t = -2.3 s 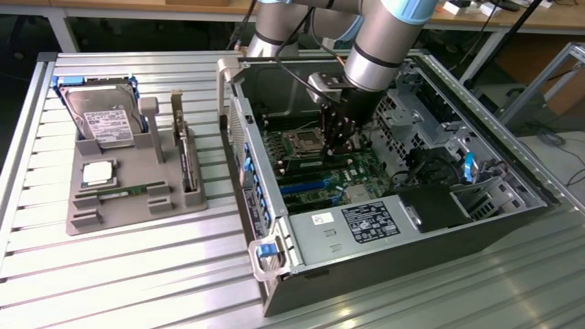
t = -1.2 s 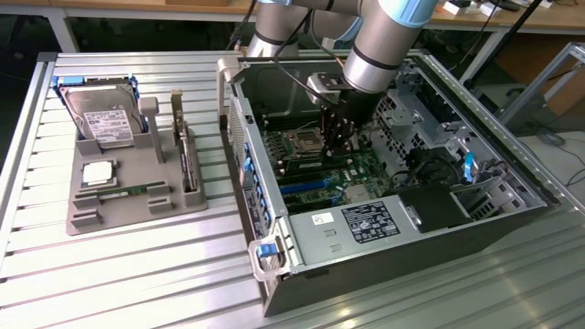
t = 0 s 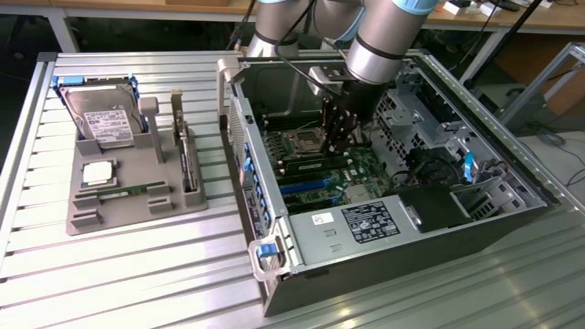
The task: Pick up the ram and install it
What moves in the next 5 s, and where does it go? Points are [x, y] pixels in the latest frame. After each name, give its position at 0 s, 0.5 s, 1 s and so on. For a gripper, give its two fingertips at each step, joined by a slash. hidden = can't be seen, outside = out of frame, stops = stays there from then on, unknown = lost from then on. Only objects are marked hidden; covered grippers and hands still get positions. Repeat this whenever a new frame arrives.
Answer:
gripper: [325, 151]/[327, 155] [329, 145]/[329, 145] [339, 143]/[339, 143] [350, 142]/[350, 142] [363, 140]/[363, 140] [372, 133]/[372, 133] [375, 129]/[375, 129] [383, 129]/[383, 129] [384, 129]/[384, 129] [388, 119]/[388, 119] [386, 115]/[386, 115]

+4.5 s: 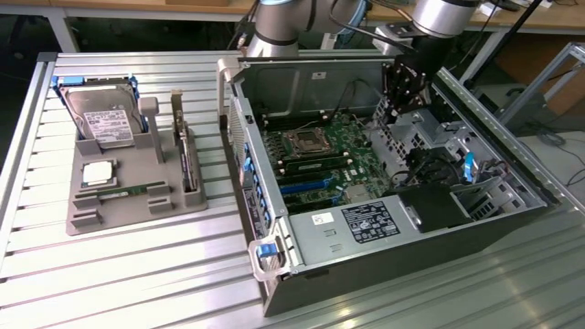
gripper: [388, 119]/[388, 119] [386, 115]/[386, 115] [386, 112]/[386, 112] [386, 112]/[386, 112] [373, 118]/[373, 119] [365, 122]/[365, 122] [363, 127]/[363, 127] [361, 130]/[362, 130] [359, 135]/[359, 135] [357, 140]/[357, 140] [356, 142]/[356, 142]

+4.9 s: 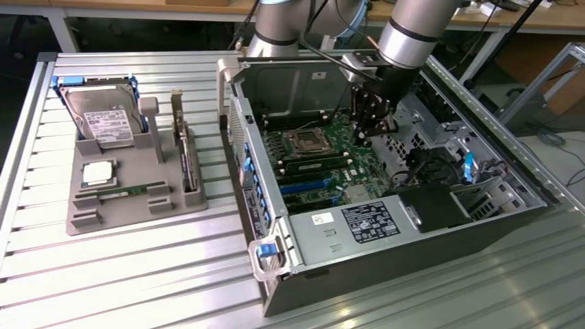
gripper: [356, 142]/[356, 142] [356, 142]/[356, 142] [353, 147]/[353, 147] [351, 152]/[351, 152] [349, 157]/[349, 157] [349, 152]/[350, 152] [329, 155]/[329, 155] [304, 159]/[304, 159] [295, 161]/[295, 161] [293, 163]/[293, 164] [308, 160]/[308, 160]

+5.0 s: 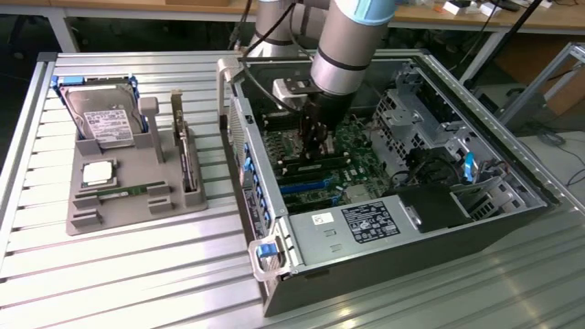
gripper: [308, 160]/[308, 160] [331, 156]/[331, 157] [355, 153]/[355, 153] [367, 149]/[367, 149] [375, 134]/[375, 134] [380, 125]/[380, 125] stops

